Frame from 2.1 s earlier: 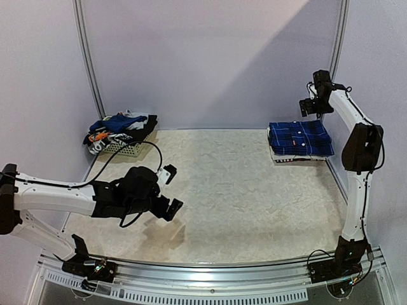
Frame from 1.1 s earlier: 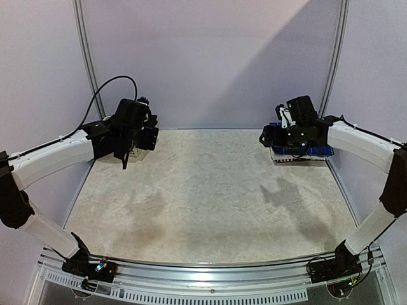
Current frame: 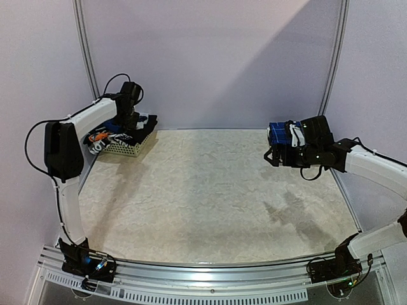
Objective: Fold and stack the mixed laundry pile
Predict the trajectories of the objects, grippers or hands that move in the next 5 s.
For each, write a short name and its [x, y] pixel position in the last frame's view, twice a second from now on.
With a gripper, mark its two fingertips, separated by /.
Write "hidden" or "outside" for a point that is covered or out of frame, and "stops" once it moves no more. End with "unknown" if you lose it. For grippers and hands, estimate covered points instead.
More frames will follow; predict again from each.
navy Mickey Mouse T-shirt: [118, 123] [118, 124] [118, 124] [117, 120] [115, 114] [121, 112] [144, 129] [165, 147] [173, 152] [165, 156] [165, 154]
robot's left gripper: [119, 122]/[129, 125] [122, 127]/[128, 129] [124, 126]/[124, 126] [117, 111]/[117, 111] [112, 99]/[112, 99] [109, 71]/[109, 71] [146, 97]/[146, 97] [164, 110]/[164, 110] [166, 119]/[166, 119] [160, 119]/[160, 119] [160, 120]/[160, 120]
robot's right gripper: [264, 157]/[285, 159] [264, 157]/[284, 159] [264, 158]/[284, 160] [262, 159]/[282, 161] [260, 158]/[281, 160] [260, 157]/[280, 158] [218, 174]/[234, 161] [175, 170]/[192, 154] [174, 153]/[181, 148] [168, 156]/[183, 147] [164, 156]/[173, 151]

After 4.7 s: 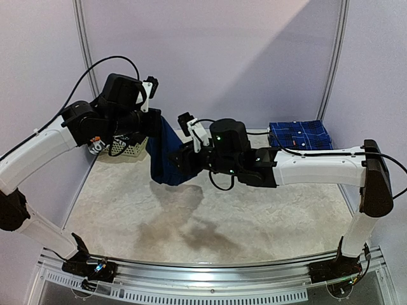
navy Mickey Mouse T-shirt: [169, 156] [163, 153] [162, 152] [163, 154] [188, 156] [216, 159] [208, 163] [209, 164] [214, 164] [220, 151] [221, 179]
robot's left gripper: [160, 120]/[160, 120] [160, 120]/[160, 120] [157, 120]/[157, 120] [156, 120]/[156, 120] [148, 128]/[152, 129] [140, 158]/[161, 166] [182, 171]/[201, 185] [203, 181]/[222, 190] [198, 175]/[198, 175] [151, 144]/[151, 144] [159, 139]/[159, 139]
robot's right gripper: [166, 157]/[179, 149] [167, 157]/[171, 155] [169, 157]/[172, 156] [173, 159]/[173, 159] [178, 153]/[178, 153] [189, 58]/[189, 58] [200, 71]/[201, 71] [208, 66]/[208, 66] [224, 84]/[224, 84] [280, 71]/[280, 71] [289, 115]/[289, 115]

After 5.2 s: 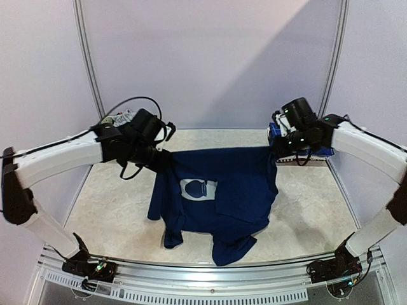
navy Mickey Mouse T-shirt: [219, 197] [219, 207] [219, 207] [219, 207] [219, 207] [219, 207] [219, 207] [219, 207] [219, 207] [218, 200] [215, 188]
robot's left gripper: [166, 162]/[166, 162] [157, 171]/[173, 178] [159, 181]/[174, 190] [168, 206]/[179, 215] [173, 213]/[173, 213] [160, 195]/[160, 195] [146, 193]/[146, 193] [144, 193]/[144, 193] [143, 195]/[143, 195] [136, 186]/[136, 186] [114, 156]/[114, 156]
robot's right gripper: [276, 149]/[276, 149] [260, 161]/[270, 160] [263, 153]/[281, 151] [263, 160]/[281, 159] [259, 168]/[277, 166] [252, 190]/[268, 188] [245, 206]/[256, 205] [247, 209]/[256, 208] [254, 206]/[255, 206] [258, 174]/[258, 174] [292, 114]/[292, 114]

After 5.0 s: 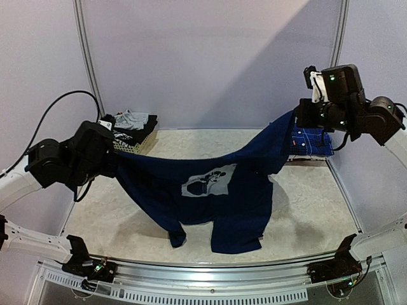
navy Mickey Mouse T-shirt: [215, 187] [230, 144] [216, 124] [209, 179] [212, 206] [211, 199] [212, 194] stops
robot's left gripper: [112, 154]/[112, 154] [94, 105]/[94, 105] [40, 45]/[40, 45] [126, 110]/[126, 110] [139, 172]/[139, 172] [139, 157]/[139, 157] [142, 144]/[145, 145] [138, 144]/[156, 147] [149, 158]/[169, 164] [145, 174]/[165, 182] [144, 178]/[164, 186]
robot's right gripper: [294, 112]/[294, 112] [345, 39]/[345, 39] [395, 1]/[395, 1] [276, 54]/[276, 54] [249, 134]/[249, 134] [254, 127]/[254, 127] [268, 109]/[269, 109] [251, 114]/[262, 119] [250, 126]/[257, 131] [249, 142]/[255, 146] [251, 149]/[256, 153]

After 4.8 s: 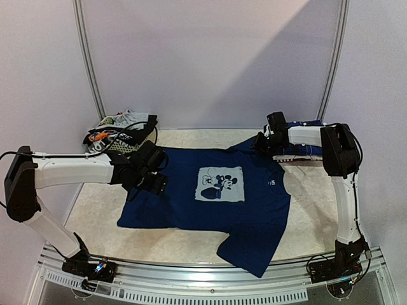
robot's left gripper: [144, 177]/[164, 185] [144, 178]/[163, 186] [144, 177]/[163, 186] [143, 177]/[162, 185] [142, 180]/[161, 188] [140, 179]/[159, 187] [132, 179]/[153, 184] [117, 195]/[142, 196] [107, 210]/[128, 206] [107, 217]/[121, 213] [111, 224]/[121, 221]
robot's right gripper: [250, 147]/[256, 151] [251, 149]/[256, 152] [253, 149]/[253, 149] [245, 127]/[245, 127] [238, 132]/[238, 132] [228, 118]/[231, 118] [226, 118]/[239, 122] [233, 105]/[252, 111] [258, 169]/[279, 175] [280, 194]/[302, 202] [280, 200]/[302, 207]

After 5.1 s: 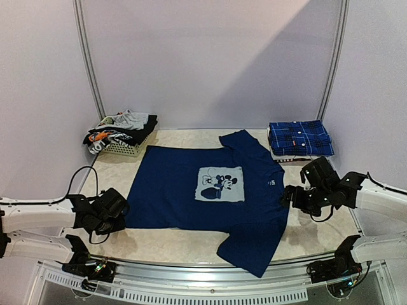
navy Mickey Mouse T-shirt: [213, 193] [213, 193] [213, 193] [213, 193] [213, 193] [213, 193] [213, 192] [213, 191] [212, 183] [212, 178] [212, 176]
robot's left gripper: [112, 225]/[122, 222] [121, 221]/[121, 221] [121, 219]/[121, 219] [120, 218]/[120, 218] [120, 218]/[120, 218] [120, 218]/[120, 218] [121, 218]/[121, 218] [119, 211]/[119, 211] [124, 193]/[124, 193] [124, 182]/[124, 182] [129, 175]/[129, 175]
robot's right gripper: [279, 201]/[301, 208] [276, 206]/[298, 212] [265, 240]/[287, 242] [255, 261]/[272, 259] [261, 265]/[271, 263] [268, 262]/[269, 261] [267, 249]/[267, 249] [277, 232]/[277, 232] [283, 202]/[283, 202] [284, 187]/[284, 187] [281, 179]/[281, 179]

